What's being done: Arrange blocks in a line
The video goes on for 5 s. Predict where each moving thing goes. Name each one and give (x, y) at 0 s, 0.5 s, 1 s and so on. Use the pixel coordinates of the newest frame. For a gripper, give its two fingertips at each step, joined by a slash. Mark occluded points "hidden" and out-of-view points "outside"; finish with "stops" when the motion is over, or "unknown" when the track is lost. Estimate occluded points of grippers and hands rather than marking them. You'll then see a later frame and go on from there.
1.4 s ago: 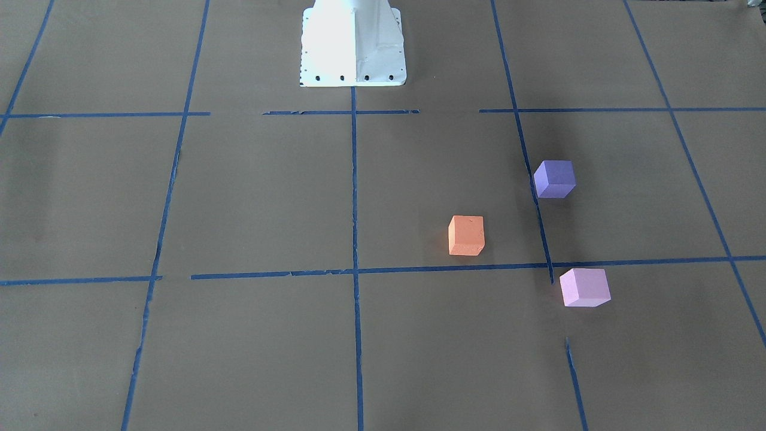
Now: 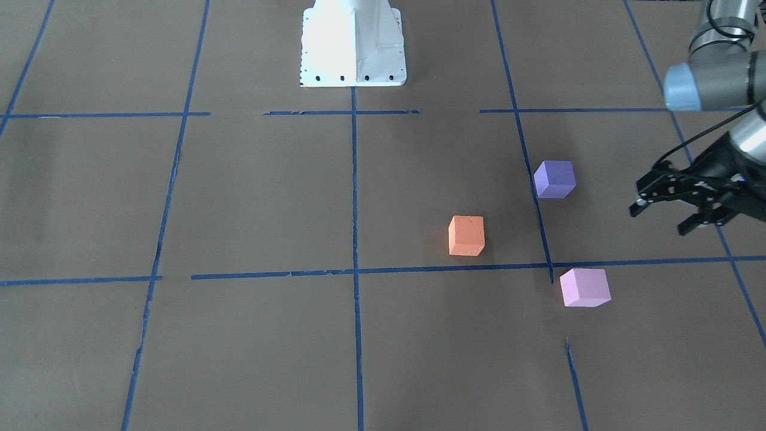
orange cube: (467, 236) (467, 236) (468, 235) (472, 234) (476, 233) (511, 232) (562, 231) (574, 231) stops
robot's left gripper: (679, 229)/(635, 213) (529, 236)/(487, 229) (494, 234)/(453, 233) (485, 236)/(449, 236) (488, 232)/(464, 232) (566, 231)/(543, 231) (584, 230)/(561, 231) (598, 226)/(559, 230) (667, 231)/(622, 232) outside/(737, 201) outside

